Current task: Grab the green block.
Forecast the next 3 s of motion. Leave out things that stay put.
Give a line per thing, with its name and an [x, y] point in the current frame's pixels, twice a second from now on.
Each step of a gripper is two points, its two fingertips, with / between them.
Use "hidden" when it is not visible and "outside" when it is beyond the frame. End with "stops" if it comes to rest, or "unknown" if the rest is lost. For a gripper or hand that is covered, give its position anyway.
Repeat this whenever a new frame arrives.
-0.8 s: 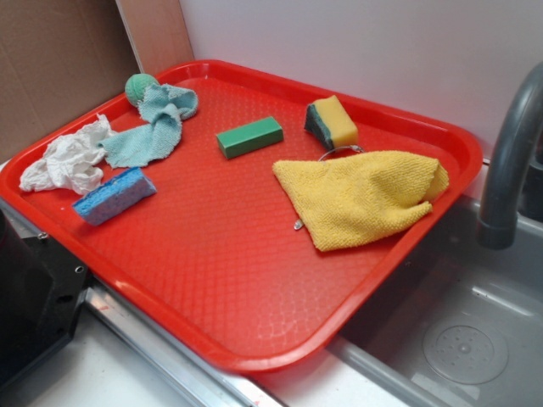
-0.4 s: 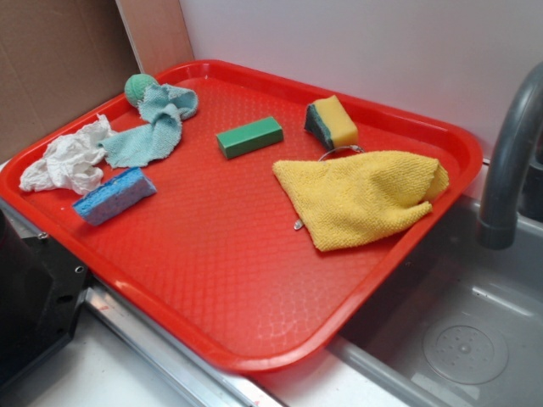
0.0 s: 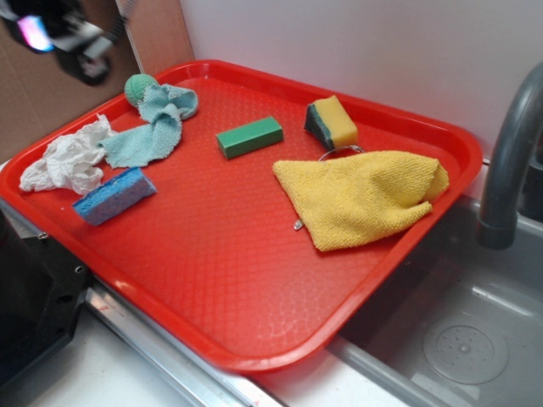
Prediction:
green block: [249, 137] [249, 137] [249, 137] [249, 137] [249, 139] [241, 130] [201, 83]
yellow and green sponge: [332, 125] [339, 122] [334, 122] [310, 126] [305, 126] stops
robot's right gripper: [62, 58]/[102, 83] [220, 87]/[257, 112] [280, 106]/[315, 128] [225, 46]/[263, 69] [237, 91]/[269, 116] [255, 136]/[279, 162] [225, 88]/[252, 106]

